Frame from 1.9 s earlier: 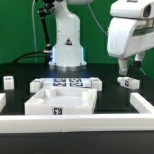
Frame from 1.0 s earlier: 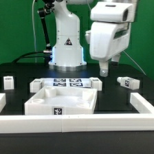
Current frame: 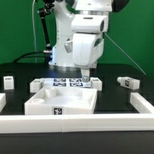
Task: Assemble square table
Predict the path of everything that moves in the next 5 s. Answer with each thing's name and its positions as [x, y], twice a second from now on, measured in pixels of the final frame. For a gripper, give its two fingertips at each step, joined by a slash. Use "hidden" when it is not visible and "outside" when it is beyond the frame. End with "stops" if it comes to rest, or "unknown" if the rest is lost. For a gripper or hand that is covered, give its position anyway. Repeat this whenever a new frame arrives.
white square tabletop: [63, 102] [63, 102] [63, 102] [63, 102] [62, 102] [61, 103] [60, 103] [68, 104] [71, 104] [87, 105] [95, 106]
gripper: [85, 81]/[90, 76] [82, 83]/[86, 77] [74, 88]/[79, 82] [72, 95]/[77, 89] [72, 100]/[78, 92] [75, 97]/[76, 95] [75, 96]/[76, 96] [76, 96]/[76, 96] [80, 96]/[80, 96] [93, 97]/[93, 97] [97, 98]/[97, 97]

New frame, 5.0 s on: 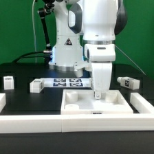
white square tabletop: [95, 106] [101, 106] [107, 107] [109, 107] stops
gripper: [97, 98]/[97, 97] [104, 98]/[104, 98] [108, 99]/[108, 98] [109, 102]/[106, 96] [113, 95]/[109, 88] [123, 82]/[122, 78] [121, 83]/[122, 78] [119, 83]/[131, 78] [131, 81]/[142, 77] [134, 80]/[144, 76] [133, 80]/[146, 77]

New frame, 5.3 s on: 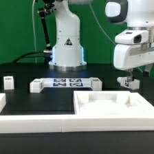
white table leg with tags: [129, 83] [129, 83] [129, 83] [129, 83] [129, 83] [128, 83] [126, 81] [122, 75] [118, 69] [114, 62] [111, 60]
gripper: [133, 81]/[146, 77] [129, 80]/[141, 76] [128, 81]/[140, 77] [126, 81]/[138, 77] [125, 85]/[138, 81] [127, 86]/[137, 82] [129, 85]/[134, 83] [123, 73]/[130, 71] [118, 64]/[124, 61] [111, 58]/[118, 54] [109, 58]/[116, 55]

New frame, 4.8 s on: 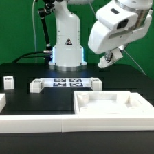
white table leg with tags: [111, 58] [111, 61] [112, 63] [116, 67] [119, 69] [122, 72] [123, 74] [120, 79] [126, 82] [133, 84] [135, 86]
gripper: [110, 57]/[116, 54] [109, 58]/[116, 56] [107, 59]/[114, 57] [112, 62]/[119, 60] [113, 64]/[120, 62] [122, 67]/[130, 65] [119, 69]/[127, 66] [114, 72]/[123, 71] [122, 73]/[131, 71] [126, 76]/[135, 75] [130, 78]/[140, 76]

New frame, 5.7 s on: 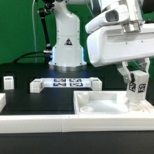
white table leg with tags: [137, 90] [137, 93] [137, 95] stops
gripper: [132, 82]/[141, 80] [131, 85]/[141, 83] [132, 88]/[141, 86] [131, 88]/[141, 86] [125, 89]/[146, 85] [125, 82]/[147, 78] [130, 84]/[150, 78] [128, 85]/[148, 77] [122, 85]/[143, 77] [122, 85]/[143, 78] [123, 89]/[147, 83]

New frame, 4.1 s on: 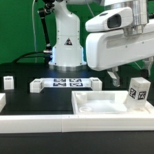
gripper: [121, 85]/[142, 78] [121, 85]/[143, 78] [125, 89]/[149, 82] [126, 89]/[150, 82] [133, 87]/[144, 84] [132, 87]/[145, 84] [129, 86]/[143, 84] [130, 85]/[143, 85] [133, 85]/[142, 86] [129, 85]/[147, 86] [124, 86]/[153, 85]

